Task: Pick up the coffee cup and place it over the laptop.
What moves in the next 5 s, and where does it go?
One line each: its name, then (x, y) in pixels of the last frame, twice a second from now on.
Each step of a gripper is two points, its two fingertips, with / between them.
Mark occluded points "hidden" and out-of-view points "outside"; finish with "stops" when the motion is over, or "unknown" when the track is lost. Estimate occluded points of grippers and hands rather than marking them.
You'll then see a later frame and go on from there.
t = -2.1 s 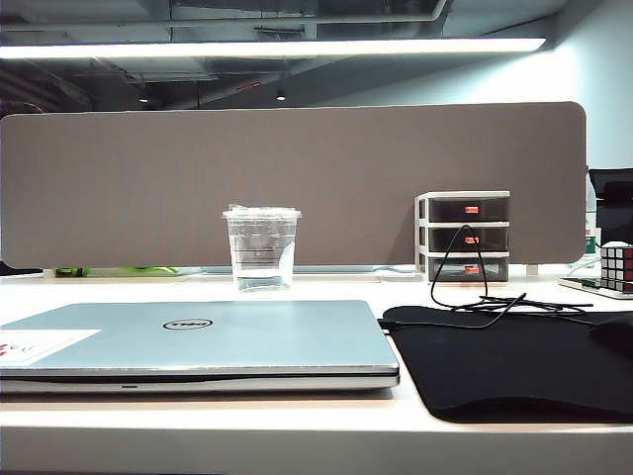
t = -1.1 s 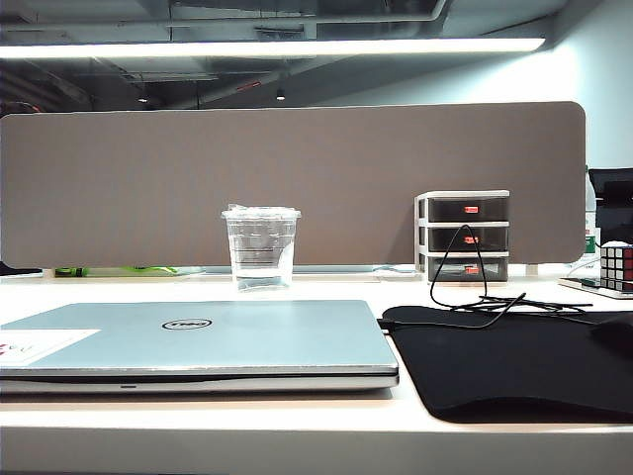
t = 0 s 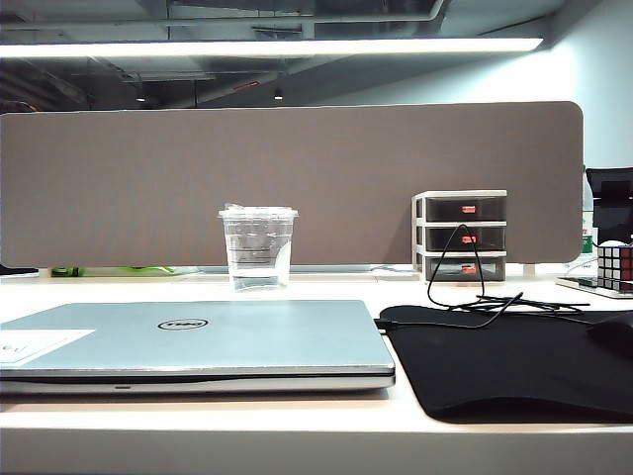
robot's left gripper: outside outside outside outside/(41, 4) (109, 168)/(147, 132) (164, 202)/(192, 185) (190, 236)/(211, 225) (180, 237)/(208, 231) (190, 254)/(213, 260) (217, 249)/(231, 253) (229, 261)/(242, 265)

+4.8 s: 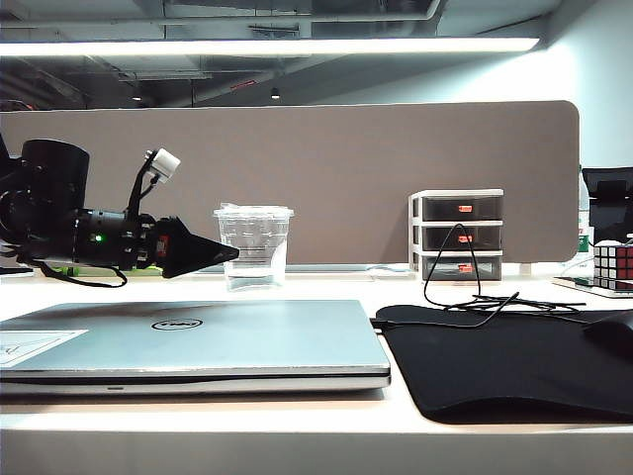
clear plastic lidded cup: (258, 247) (258, 247) (258, 247) (258, 247) (258, 247) (260, 247) (261, 246) (260, 239) (254, 224) (240, 214) (223, 214)
robot's left gripper: (223, 248)/(236, 255) (240, 258)/(251, 262) (239, 265)/(251, 269) (241, 266)/(253, 270) (250, 255)/(263, 262) (271, 250)/(284, 258) (271, 258)/(285, 266) (271, 257)/(283, 263) (266, 229)/(276, 230) (256, 220)/(264, 220) (241, 228)/(247, 225)

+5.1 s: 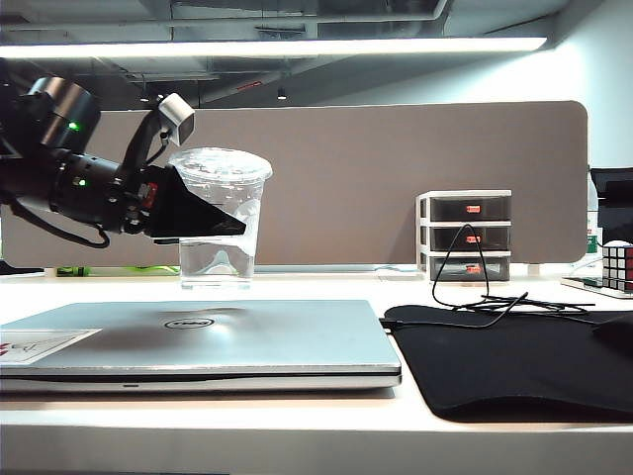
clear plastic lidded cup: (219, 217) (198, 221) (184, 230) (186, 246) stops
robot's left gripper: (238, 230)/(243, 226) (220, 230)/(224, 227) (207, 239)/(214, 242) (208, 254)/(216, 262) (208, 254)/(217, 264) (202, 263)/(211, 263) (166, 229)/(179, 227) (96, 262)/(118, 257) (52, 175)/(56, 174) (10, 140)/(12, 140) outside

